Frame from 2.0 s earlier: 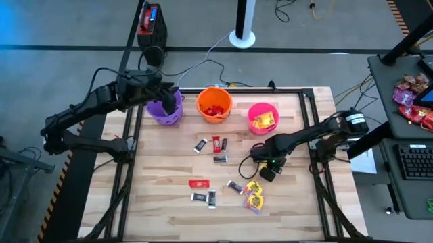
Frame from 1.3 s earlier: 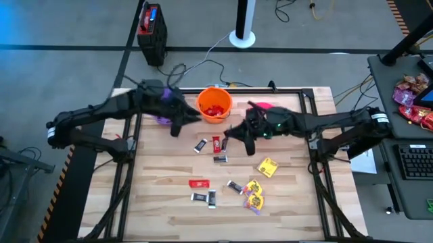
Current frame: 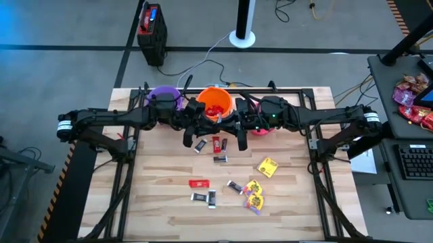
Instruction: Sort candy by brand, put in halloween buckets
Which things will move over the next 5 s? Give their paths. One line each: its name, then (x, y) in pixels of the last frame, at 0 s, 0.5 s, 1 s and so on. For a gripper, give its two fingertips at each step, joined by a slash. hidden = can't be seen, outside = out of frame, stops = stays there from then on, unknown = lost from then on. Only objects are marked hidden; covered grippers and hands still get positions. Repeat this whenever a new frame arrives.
dark chocolate bar: (219, 119) (219, 116) (194, 112) (174, 108) hidden hidden hidden hidden hidden hidden hidden
yellow candy box: (267, 167) (267, 167) (267, 167) (267, 167) (267, 167) (267, 167) (267, 167) (267, 167) (258, 147) (259, 117) (265, 122)
robot's left gripper: (220, 128)/(219, 130) (220, 126)/(220, 127) (206, 110)/(207, 111) (160, 97)/(162, 97) (160, 104)/(165, 107) (173, 96)/(179, 100) (187, 96)/(191, 100) (188, 96)/(193, 101) (190, 100)/(195, 105) (188, 126)/(191, 131) (187, 134)/(191, 139)
robot's right gripper: (216, 125)/(216, 123) (217, 122)/(218, 116) (223, 114)/(226, 107) (225, 116)/(228, 109) (237, 126)/(242, 120) (269, 160)/(276, 155) (269, 164)/(276, 160) (269, 164)/(270, 163) (251, 148)/(251, 147) (269, 109)/(270, 109) (266, 112)/(268, 110)

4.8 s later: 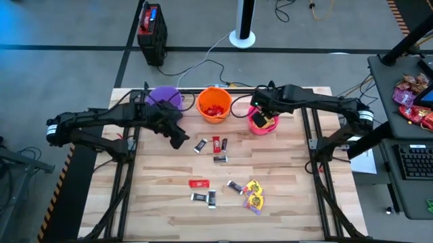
robot's left gripper: (185, 133)/(189, 138) (193, 139)/(198, 142) (198, 144)/(203, 148) (199, 144)/(202, 148) (198, 146)/(202, 150) (204, 148)/(204, 148) (197, 154)/(197, 154) (203, 148)/(203, 148) (201, 148)/(207, 149) (200, 150)/(202, 151) (196, 153)/(196, 153)
robot's right gripper: (267, 111)/(268, 111) (265, 112)/(270, 108) (264, 111)/(270, 107) (264, 112)/(269, 108) (264, 112)/(269, 108) (264, 112)/(269, 108) (264, 113)/(269, 108) (261, 112)/(265, 108) (258, 114)/(262, 109) stops

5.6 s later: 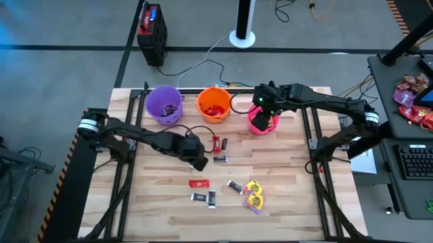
robot's left gripper: (196, 157)/(196, 157) (195, 157)/(195, 157) (196, 163)/(198, 166) (194, 153)/(196, 155) (194, 158)/(196, 159) (192, 157)/(197, 162) (193, 158)/(197, 163) (194, 158)/(197, 161) (196, 161)/(197, 161) (185, 129)/(185, 129) (165, 109)/(165, 109)

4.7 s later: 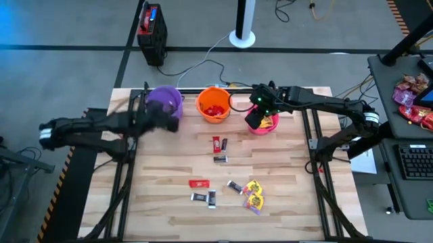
brown chocolate bar: (224, 144) (224, 144) (224, 144) (224, 144) (224, 144) (224, 144) (224, 144) hidden hidden hidden (210, 132)
robot's left gripper: (170, 113)/(170, 113) (166, 109)/(166, 110) (166, 108)/(166, 108) (163, 106)/(163, 106) (162, 106)/(162, 106) (161, 103)/(164, 105) (171, 92)/(174, 96) (182, 108)/(182, 113) (184, 114)/(185, 119) (184, 113)/(186, 118) (186, 138)/(185, 143)
robot's right gripper: (251, 114)/(255, 110) (251, 114)/(255, 110) (251, 114)/(255, 110) (237, 107)/(242, 103) (232, 89)/(237, 85) (234, 89)/(238, 85) (228, 122)/(232, 119) (226, 147)/(230, 144) (220, 150)/(226, 148) (223, 149)/(224, 148) (219, 142)/(219, 142)

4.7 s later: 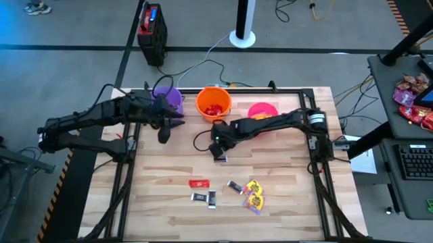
brown chocolate bar: hidden (210, 132) (204, 131) (204, 131) (205, 128) (175, 122) (167, 114) stops
robot's left gripper: (184, 117)/(185, 122) (194, 135)/(193, 140) (203, 127)/(201, 133) (209, 126)/(208, 131) (210, 126)/(210, 126) (173, 100)/(173, 100) (165, 99)/(165, 100) (166, 92)/(169, 96) (171, 87)/(176, 91) (170, 86)/(173, 92) (172, 89)/(176, 94)
robot's right gripper: (222, 147)/(222, 146) (213, 139)/(213, 139) (207, 139)/(207, 138) (207, 138)/(207, 138) (210, 136)/(211, 133) (212, 131)/(216, 124) (214, 132)/(218, 125) (225, 146)/(229, 141) (252, 185)/(257, 179) (252, 183)/(258, 179) (252, 188)/(258, 184)

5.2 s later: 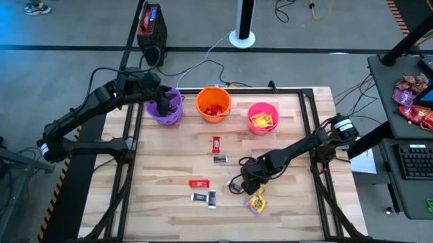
yellow candy packet: (255, 189) hidden hidden hidden (261, 118) stops
dark chocolate bar: (235, 187) (235, 187) (235, 187) (235, 187) (235, 187) (235, 187) (234, 187) (233, 187) (232, 184) (226, 161) (205, 125)
robot's left gripper: (172, 89)/(176, 94) (175, 90)/(179, 95) (175, 90)/(179, 95) (174, 93)/(178, 98) (171, 100)/(175, 106) (171, 100)/(174, 106) (171, 101)/(174, 106) (170, 101)/(174, 107) (170, 101)/(174, 107) (177, 129)/(174, 135) (192, 120)/(190, 125)
robot's right gripper: (253, 186)/(257, 183) (250, 177)/(250, 177) (254, 114)/(255, 114) (263, 109)/(265, 108) (247, 128)/(252, 124) (241, 184)/(242, 177) (235, 193)/(236, 186) (239, 191)/(241, 185) (236, 189)/(236, 189) (229, 163)/(229, 163) (207, 120)/(208, 120)

